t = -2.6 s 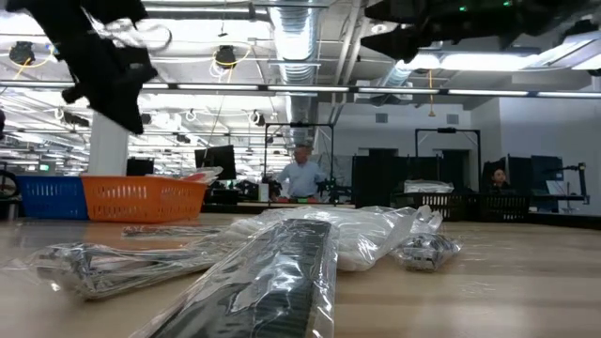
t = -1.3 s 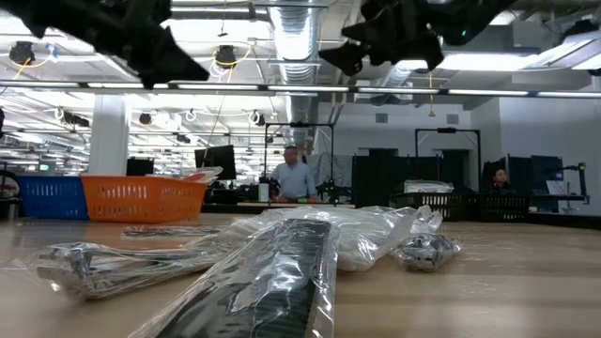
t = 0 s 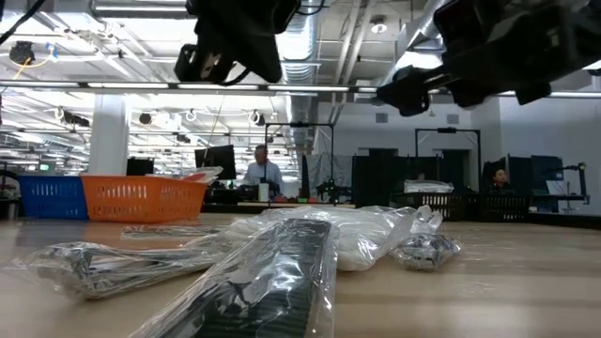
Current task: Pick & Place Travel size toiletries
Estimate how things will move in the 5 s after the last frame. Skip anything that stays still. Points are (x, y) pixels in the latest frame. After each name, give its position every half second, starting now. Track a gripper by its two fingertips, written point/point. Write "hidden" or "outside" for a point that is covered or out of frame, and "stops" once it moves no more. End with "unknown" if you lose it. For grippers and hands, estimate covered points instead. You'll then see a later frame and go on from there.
robot's left gripper: (276, 82)/(276, 82) (231, 150)/(231, 150) (277, 127)/(278, 127) (270, 47)/(270, 47) (265, 60)/(265, 60) (263, 60)/(263, 60) (267, 69)/(267, 69) (274, 80)/(274, 80) (226, 140)/(226, 140) (253, 137)/(271, 119) (267, 158)/(285, 145)
robot's right gripper: (440, 68)/(376, 96) (445, 74)/(380, 99) (429, 81)/(373, 104) (375, 81)/(361, 93) (353, 104)/(354, 112) (340, 97)/(341, 104) (346, 58)/(342, 71) outside outside outside/(382, 6) outside/(379, 15)

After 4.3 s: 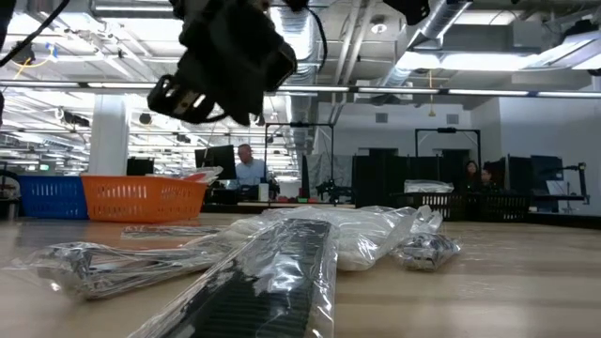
black comb in plastic wrap: (263, 282) (263, 282) (263, 282) (263, 282) (263, 282) (263, 282) (263, 282) (263, 282) (263, 282) (224, 284) (214, 284)
bag of white floss picks: (336, 237) (336, 237) (336, 237) (336, 237) (336, 237) (336, 237) (336, 237) (336, 237) (336, 237) (342, 222) (358, 227)
small wrapped metal grooming tool: (218, 239) (218, 239) (218, 239) (217, 239) (216, 239) (187, 232) (192, 231) stops
robot's left gripper: (244, 124)/(252, 116) (265, 150)/(283, 135) (285, 176)/(302, 162) (296, 177)/(296, 177) (258, 217)/(258, 217) (226, 243)/(226, 243) (233, 231)/(233, 231) (298, 151)/(298, 151) (309, 195)/(309, 195) (322, 243)/(322, 243) (352, 213)/(352, 213)
robot's right gripper: outside outside/(381, 14) stops

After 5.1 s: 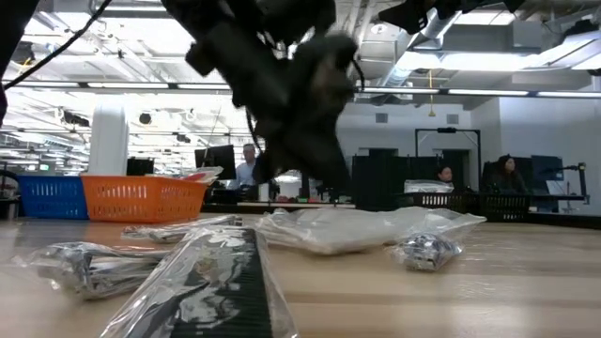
black comb in plastic wrap: (214, 284) (214, 284) (213, 285) (209, 285) (205, 286) (199, 281) (231, 261) (281, 249) stops
large wrapped nail clipper: (122, 268) (122, 268) (122, 268) (123, 268) (124, 268) (129, 264) (176, 254) (222, 244) stops
bag of white floss picks: (362, 229) (362, 229) (362, 229) (362, 229) (362, 229) (362, 229) (366, 227) (374, 224) stops
wrapped metal tweezers: (173, 231) (173, 231) (173, 231) (173, 231) (173, 231) (174, 231) (178, 231) (180, 231) (184, 232) stops
small wrapped metal grooming tool: (193, 228) (193, 228) (194, 228) (194, 229) (195, 230) (205, 230) (231, 227) stops
robot's left gripper: (352, 194)/(352, 194) (225, 157)/(225, 157) (156, 128)/(156, 128) (189, 173)/(189, 173) (197, 223)/(197, 223) (217, 240)/(217, 240) (271, 236)/(271, 236) (278, 154)/(278, 154) (236, 228)/(236, 228) (251, 193)/(253, 192) (250, 197)/(271, 190)

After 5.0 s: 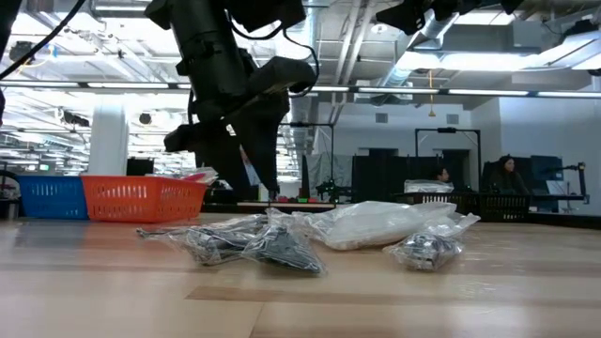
small wrapped metal grooming tool: (235, 225) (235, 225) (235, 225) (235, 227) (233, 228) (234, 190) (223, 152) (162, 126) (110, 153) hidden hidden
robot's left gripper: (250, 197)/(271, 190) (252, 214)/(273, 208) (247, 214)/(268, 208) (241, 234)/(262, 232) (244, 237)/(258, 236) (246, 229)/(254, 228) (252, 151)/(257, 149) (180, 126)/(184, 126) (108, 159)/(113, 160) (99, 180)/(105, 182) (88, 188)/(96, 190)

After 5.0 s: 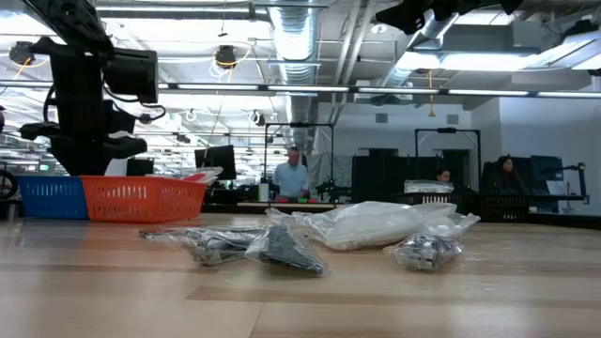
robot's left gripper: (88, 188)/(96, 190) (86, 191)/(96, 193) (85, 189)/(100, 193) (129, 160)/(140, 161) (155, 148)/(165, 147) (181, 134)/(189, 131) (218, 98)/(225, 91) (236, 66)/(241, 53) (226, 113)/(228, 97) (197, 152)/(197, 152) (192, 204)/(192, 204)
robot's right gripper: outside/(376, 18) outside/(376, 18) outside/(376, 18) outside/(376, 18) outside/(376, 18) outside/(376, 18) outside/(376, 18) outside/(376, 18) (412, 43)/(369, 63) (424, 73)/(352, 104) outside/(331, 26)

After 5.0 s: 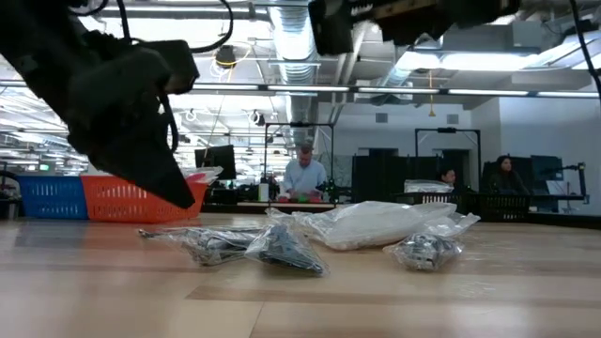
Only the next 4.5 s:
robot's left gripper: (192, 204)/(192, 204) (207, 192)/(207, 192) (207, 199)/(207, 199) (192, 218)/(192, 218) (176, 220)/(176, 220) (172, 225)/(172, 225) (173, 234)/(173, 234) (169, 240)/(169, 240) (163, 244)/(163, 244) (161, 245)/(161, 245)
robot's right gripper: outside/(331, 26) outside/(383, 10) (338, 65)/(265, 88) (273, 150)/(226, 156) (259, 163)/(229, 163) (260, 164)/(229, 163) (255, 167)/(231, 163) (262, 185)/(237, 173) (261, 189)/(238, 174) (261, 191)/(239, 176)

